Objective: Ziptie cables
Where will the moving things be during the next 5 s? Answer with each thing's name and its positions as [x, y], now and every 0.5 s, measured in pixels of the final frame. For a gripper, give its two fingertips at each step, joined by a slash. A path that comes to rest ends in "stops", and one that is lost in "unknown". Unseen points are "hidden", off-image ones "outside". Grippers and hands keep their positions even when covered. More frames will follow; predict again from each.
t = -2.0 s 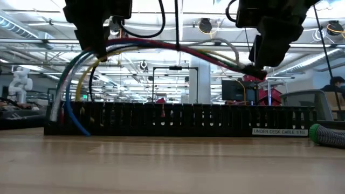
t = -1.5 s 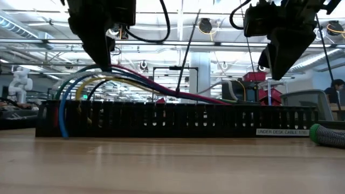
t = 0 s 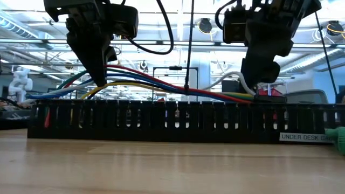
multicolored cable bundle: [156, 86] [156, 86] [156, 86] [157, 85] [167, 78] [176, 71] [186, 65] [183, 72] [180, 78] [177, 78] [176, 82]
black slotted cable tray: [189, 122] [189, 122] [189, 122] [190, 122] [193, 121] [197, 121] [201, 121] [202, 121] [204, 121] [213, 119] [221, 115]
robot's left gripper: [102, 86]/[102, 85] [102, 86]/[102, 86] [103, 86]/[103, 86] [104, 86]/[103, 86] [104, 87]/[104, 86] [118, 76]/[117, 76] [128, 60]/[127, 60] [129, 58]/[128, 58] [126, 58]/[125, 58] [118, 62]/[118, 62] [118, 63]/[117, 63]
robot's right gripper: [241, 78]/[240, 92] [233, 56]/[232, 72] [217, 69]/[220, 86] [211, 94]/[214, 104] [218, 90]/[218, 91] [244, 72]/[244, 73] [260, 77]/[260, 77] [266, 94]/[266, 94] [265, 123]/[265, 123] [269, 124]/[265, 127] [275, 117]/[265, 126]

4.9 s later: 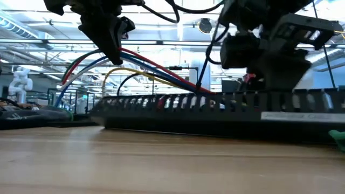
multicolored cable bundle: [175, 81] [178, 86] [180, 91] [184, 94] [183, 95] [178, 94] [176, 94] stops
ribbed hose with green end: [340, 140] [340, 141] [340, 141] [341, 141] [341, 142] [342, 145] stops
robot's left gripper: [118, 64]/[117, 64] [124, 68]/[123, 68] [127, 81]/[126, 81] [131, 82]/[122, 84] [116, 97]/[103, 97] [113, 90]/[98, 88] [101, 76]/[89, 78] [156, 28]/[153, 20] [182, 59]/[181, 47] [181, 87]/[183, 78] [178, 101]/[179, 93]
robot's right gripper: [274, 120]/[264, 128] [278, 117]/[266, 124] [289, 117]/[273, 124] [296, 117]/[277, 124] [308, 124]/[283, 126] [296, 86]/[272, 91] [267, 91]/[256, 89] [302, 104]/[295, 103] [299, 97]/[292, 99] [298, 96]/[290, 98] [297, 95]/[289, 98]

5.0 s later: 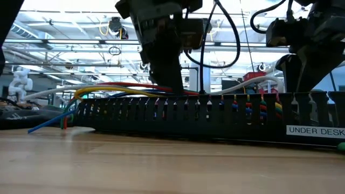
multicolored cable bundle: [175, 95] [172, 95] [172, 95] [174, 92] [168, 95] [168, 95] [170, 93] [174, 89] [178, 84] [175, 84] [174, 82]
black slotted cable tray: [222, 117] [216, 122] [215, 122] [217, 122] [210, 121] [210, 121] [211, 121] [215, 121] stops
robot's left gripper: [178, 101]/[179, 93] [167, 109]/[168, 104] [165, 109]/[166, 105] [177, 93]/[177, 91] [173, 95]/[173, 94] [173, 97]/[174, 95] [170, 111]/[170, 110] [171, 110]/[171, 109] [184, 94]/[184, 93] [178, 90]/[178, 90] [177, 91]/[178, 91]
robot's right gripper: [297, 95]/[289, 98] [294, 89]/[286, 94] [274, 75]/[269, 83] [274, 75]/[268, 82] [274, 75]/[268, 82] [274, 75]/[268, 82] [274, 75]/[269, 83] [274, 75]/[269, 82] [274, 75]/[269, 82] [262, 77]/[258, 86] [236, 83]/[239, 89]

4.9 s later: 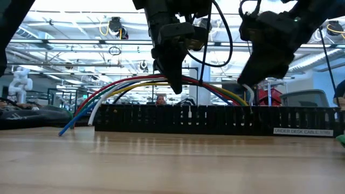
multicolored cable bundle: [174, 84] [175, 78] [183, 66] [180, 64] [177, 63] [177, 60] [181, 55] [186, 47] [188, 40] stops
black slotted cable tray: [217, 120] [217, 120] [231, 120] [236, 120] [241, 120] [244, 120] [246, 120] stops
robot's left gripper: [177, 91]/[178, 91] [178, 85]/[179, 85] [188, 69]/[189, 69] [188, 64]/[188, 64] [176, 64]/[176, 64] [169, 69]/[170, 69] [163, 76]/[165, 76] [170, 75]/[175, 76] [159, 86]/[164, 89] [158, 90]/[163, 93] [152, 99]/[157, 101]
robot's right gripper: [238, 83]/[241, 90] [224, 77]/[229, 86] [218, 85]/[225, 89] [227, 93]/[228, 94] [226, 89]/[226, 89] [228, 78]/[228, 78] [230, 61]/[230, 61] [229, 53]/[229, 53] [229, 39]/[229, 39] [226, 31]/[226, 31] [224, 28]/[224, 28]

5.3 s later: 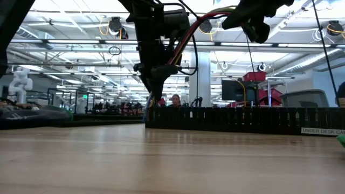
multicolored cable bundle: [188, 37] [199, 42] [211, 47] [221, 59] [227, 71] [229, 81] [221, 83] [213, 84] [209, 85] [208, 84] [209, 81]
black slotted cable tray: [249, 120] [249, 120] [249, 120] [248, 120] [248, 120] [249, 120] [244, 120] [238, 120] stops
robot's left gripper: [154, 98]/[158, 100] [146, 98]/[146, 98] [156, 93]/[157, 93] [161, 97]/[161, 97] [162, 105]/[162, 106] [161, 108]/[162, 108] [147, 101]/[147, 101] [136, 98]/[136, 98] [127, 99]/[127, 99] [126, 95]/[126, 95] [125, 86]/[125, 86]
robot's right gripper: [223, 25]/[223, 25] [238, 39]/[238, 39] [260, 53]/[260, 53] [280, 75]/[280, 75] [292, 101]/[292, 101] [292, 114]/[292, 114] [280, 113]/[280, 113] [280, 113]/[280, 113] [280, 113]/[280, 113] [276, 112]/[276, 112] [283, 114]/[283, 114]

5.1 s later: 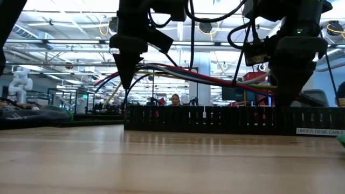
multicolored cable bundle: [209, 80] [221, 91] [223, 94] [222, 101] [220, 103] [216, 103] [214, 104] [211, 105] [209, 106] [208, 107] [208, 109]
black slotted cable tray: [238, 120] [238, 120] [249, 120] [254, 120] [253, 118] [248, 118] [246, 120] stops
robot's left gripper: [124, 87]/[124, 87] [131, 104]/[131, 104] [132, 115]/[132, 115] [133, 116]/[133, 116] [133, 116]/[133, 117] [129, 117]/[129, 117] [118, 112]/[116, 114] [108, 108]/[105, 110] [98, 98]/[92, 99] [104, 77]/[96, 77] [127, 32]/[132, 27]
robot's right gripper: [284, 113]/[284, 113] [300, 116]/[300, 116] [304, 117]/[304, 117] [305, 117]/[303, 117] [303, 113]/[296, 114] [289, 104]/[283, 105] [283, 104]/[276, 103] [273, 104]/[268, 103] [261, 86]/[258, 87] [258, 84]/[255, 85] [254, 83]/[252, 83]

